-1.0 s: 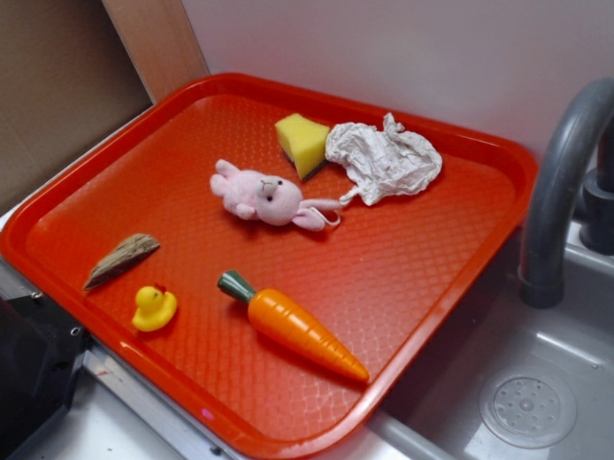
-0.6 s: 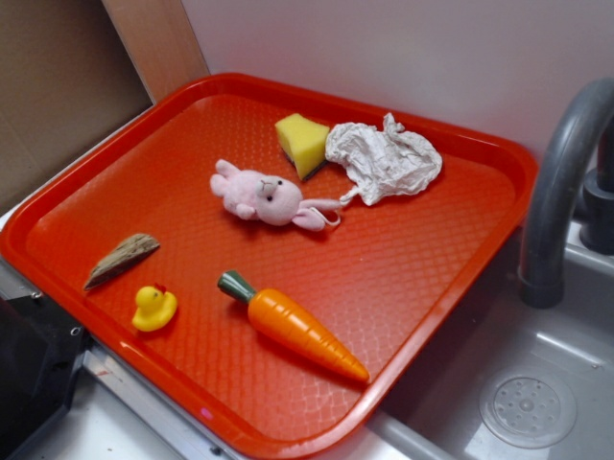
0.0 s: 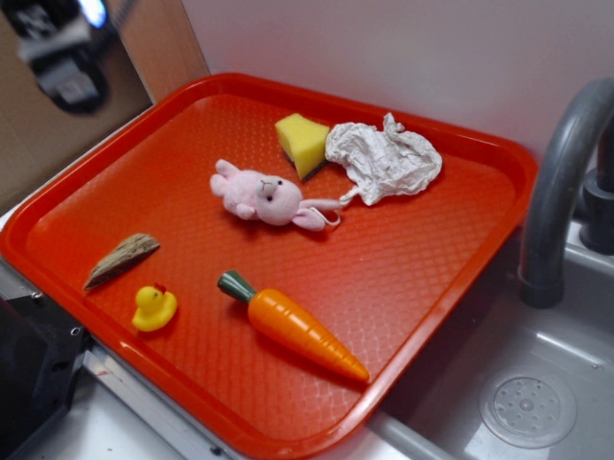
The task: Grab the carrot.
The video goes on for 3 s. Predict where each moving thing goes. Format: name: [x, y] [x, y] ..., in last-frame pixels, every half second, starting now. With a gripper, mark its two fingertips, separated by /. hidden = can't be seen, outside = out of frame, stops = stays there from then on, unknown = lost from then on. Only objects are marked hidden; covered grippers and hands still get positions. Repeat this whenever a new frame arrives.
orange toy carrot: [296, 327] [296, 327] [296, 327] [296, 327] [289, 307] [269, 256] [249, 206]
robot's right gripper: [110, 27]/[106, 90] [254, 131]/[199, 206] [307, 230]/[236, 289] [312, 277]/[247, 341] [327, 307]/[272, 374] [316, 321]/[281, 369] [269, 190]/[265, 235]

